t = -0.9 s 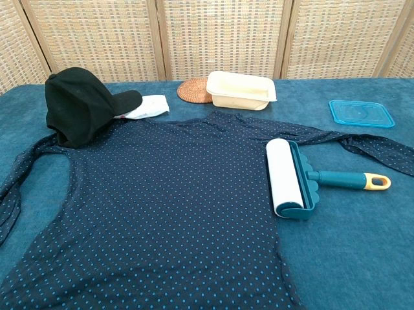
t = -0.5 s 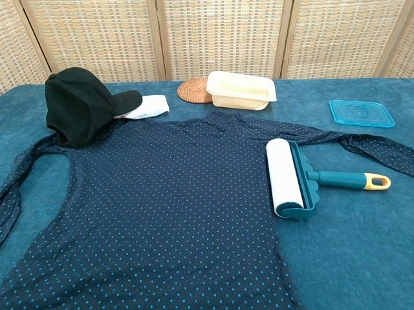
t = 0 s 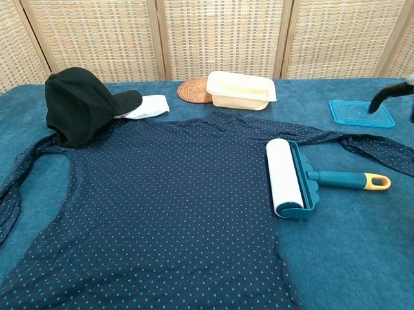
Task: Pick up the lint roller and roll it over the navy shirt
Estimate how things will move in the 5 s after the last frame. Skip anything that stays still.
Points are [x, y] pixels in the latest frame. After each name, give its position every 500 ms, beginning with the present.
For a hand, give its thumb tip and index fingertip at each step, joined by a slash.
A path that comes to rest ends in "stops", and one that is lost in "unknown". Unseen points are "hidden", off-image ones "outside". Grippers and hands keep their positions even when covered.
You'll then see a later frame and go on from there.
teal lint roller: [309, 179] [309, 179] [309, 179] [309, 178] [295, 168] [242, 154] [211, 181] [248, 167] [257, 164] [202, 196] [200, 202]
five-fingered robot hand: [413, 141]/[371, 112] [351, 181]/[330, 153] [341, 187]/[323, 164] [335, 188]/[322, 170] [326, 164]/[312, 150] [275, 137]/[261, 126] [242, 158]/[227, 149] [275, 146]/[260, 137] [282, 145]/[266, 136] [227, 176]/[212, 165] [223, 182]/[207, 172]

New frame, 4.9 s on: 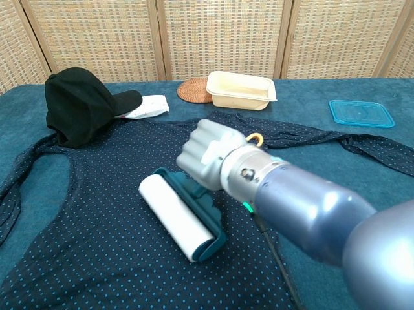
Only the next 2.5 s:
teal lint roller: [192, 206] [230, 185] [226, 187] [190, 208] [262, 169] [283, 161]
five-fingered robot hand: [215, 186]/[199, 176] [256, 166]/[240, 155] [251, 168]/[236, 158] [213, 190]/[198, 179] [286, 151]/[270, 140] [321, 145]/[277, 109]

